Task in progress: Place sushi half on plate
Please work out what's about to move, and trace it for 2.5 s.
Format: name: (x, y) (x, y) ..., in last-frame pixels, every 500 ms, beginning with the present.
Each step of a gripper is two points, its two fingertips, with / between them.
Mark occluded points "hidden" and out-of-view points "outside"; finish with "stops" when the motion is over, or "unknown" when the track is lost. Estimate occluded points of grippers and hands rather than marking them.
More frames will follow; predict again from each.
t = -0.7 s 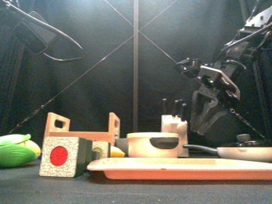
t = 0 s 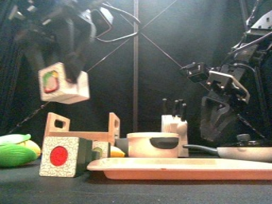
white sushi half with colorful filling: (64, 84) (134, 106) (162, 124) (170, 141) (179, 154) (179, 155)
left gripper: (47, 85)/(71, 83) (119, 111)/(149, 105) (145, 129)/(178, 122) (152, 144)/(187, 136) (156, 147)/(194, 137) (156, 147)/(195, 136)
right gripper: (203, 138)/(210, 141) (215, 137)/(221, 140) (219, 137)/(226, 140) (221, 138)/(228, 141) stops

